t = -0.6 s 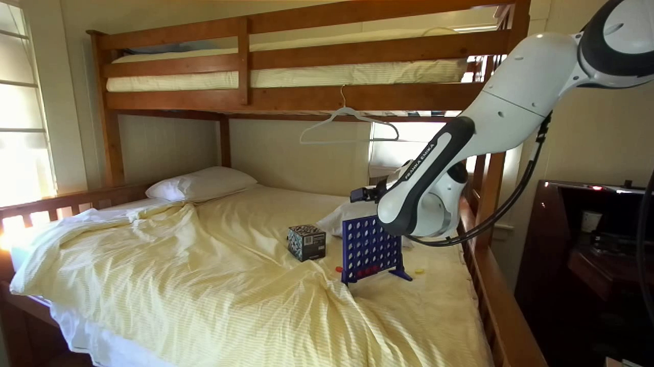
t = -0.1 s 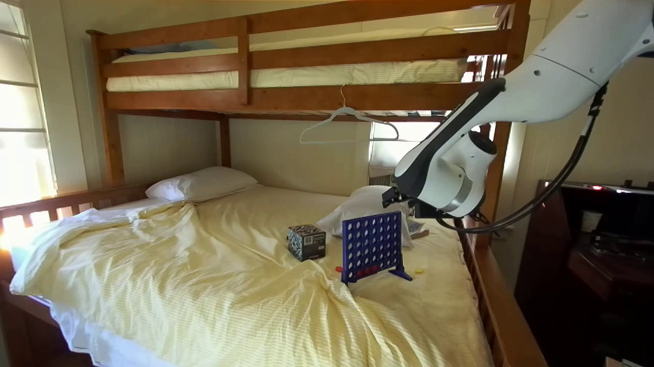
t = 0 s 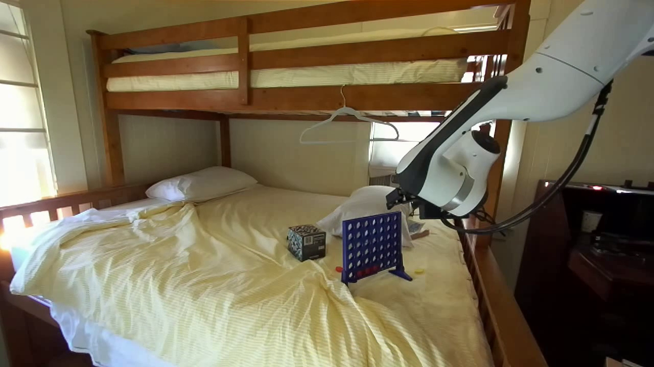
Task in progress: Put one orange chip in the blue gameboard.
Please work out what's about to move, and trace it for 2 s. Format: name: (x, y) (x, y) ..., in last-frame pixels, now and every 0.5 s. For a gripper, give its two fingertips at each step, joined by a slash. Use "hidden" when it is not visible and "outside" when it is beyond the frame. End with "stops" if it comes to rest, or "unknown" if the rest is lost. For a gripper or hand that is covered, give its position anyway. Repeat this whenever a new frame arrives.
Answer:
gripper: (412, 206)/(388, 206) (428, 212)/(405, 217) (431, 223)/(409, 230) (435, 235)/(414, 243) (439, 233)/(417, 240)

